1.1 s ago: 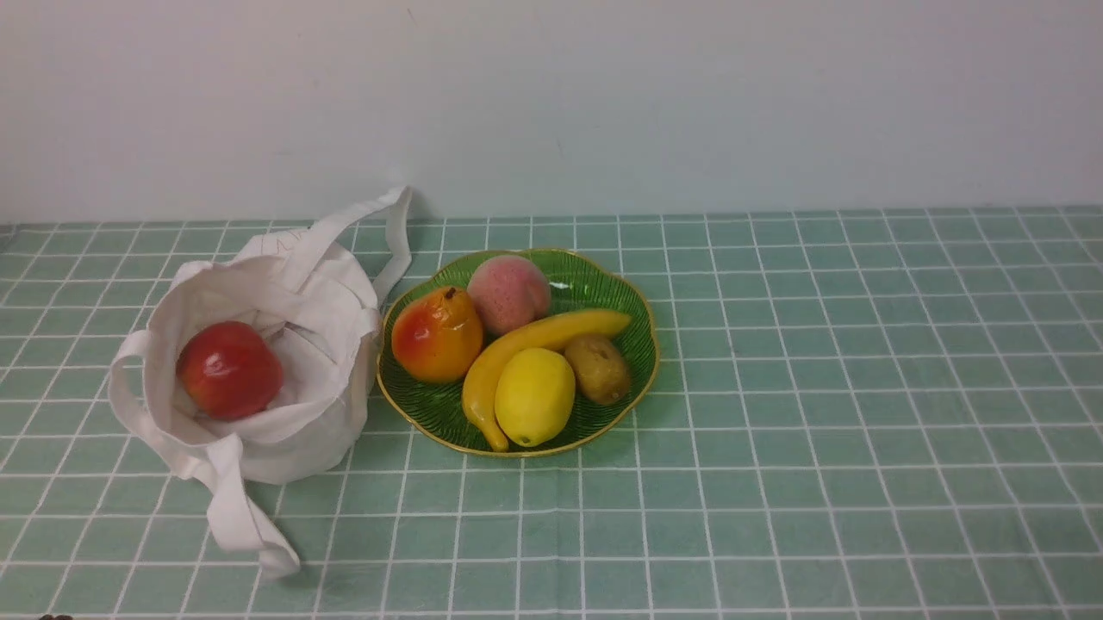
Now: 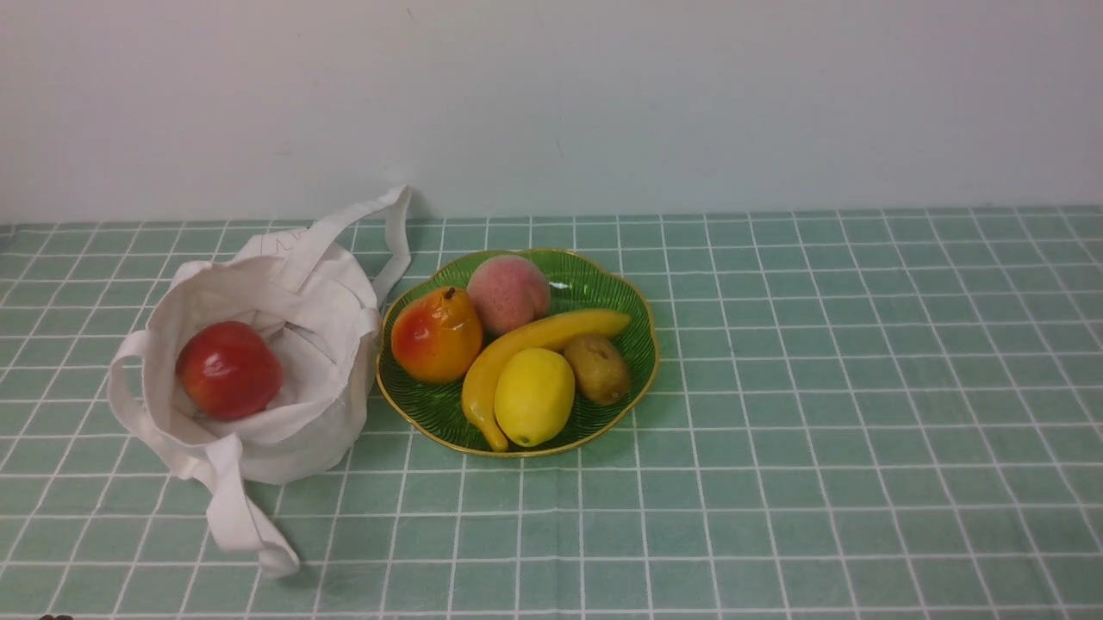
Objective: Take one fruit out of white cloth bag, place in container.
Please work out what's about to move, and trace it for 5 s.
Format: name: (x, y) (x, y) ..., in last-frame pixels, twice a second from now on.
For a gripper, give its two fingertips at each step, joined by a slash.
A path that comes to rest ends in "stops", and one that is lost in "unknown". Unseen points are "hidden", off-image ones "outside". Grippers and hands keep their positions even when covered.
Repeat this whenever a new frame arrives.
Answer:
red apple: (229, 370) (229, 370) (229, 370) (229, 370) (229, 370) (229, 370) (228, 373) (281, 336) (405, 298) (549, 293) (621, 300)
robot's left gripper: outside (36, 548)/(36, 548) outside (144, 325)/(144, 325) (224, 376)/(224, 376) (229, 349)/(273, 366) (204, 331)/(266, 374) (211, 351)/(271, 381) (448, 144)/(516, 157) (561, 257)/(620, 276) (555, 251)/(623, 273)

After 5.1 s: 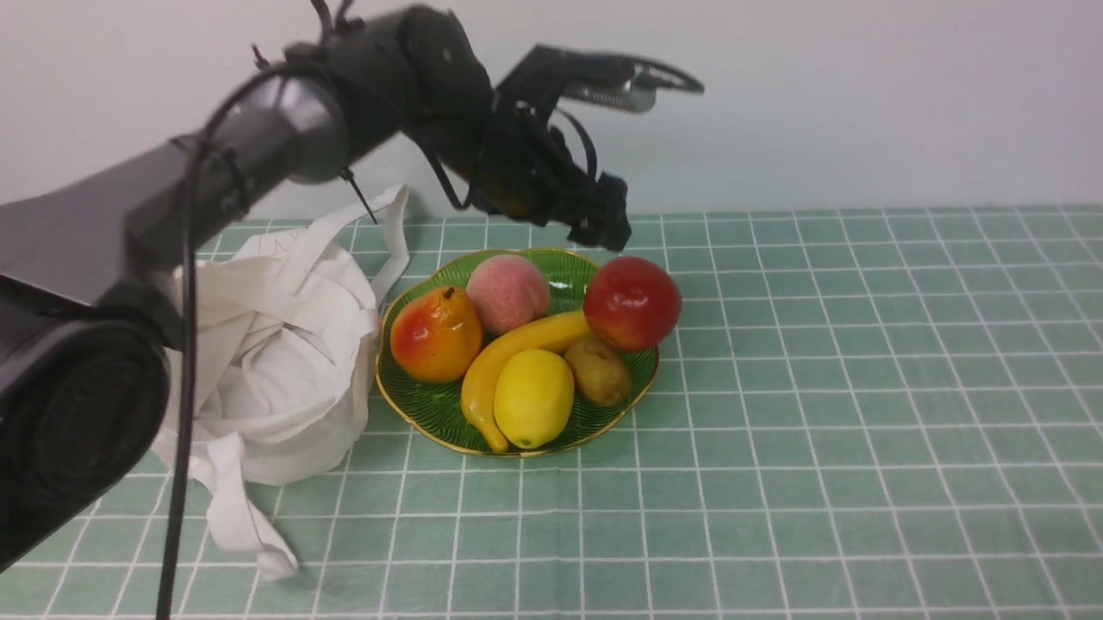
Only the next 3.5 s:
robot's left gripper: (556, 215)/(625, 237) (431, 5)/(433, 6) outside outside (89, 536)/(89, 536) outside stops

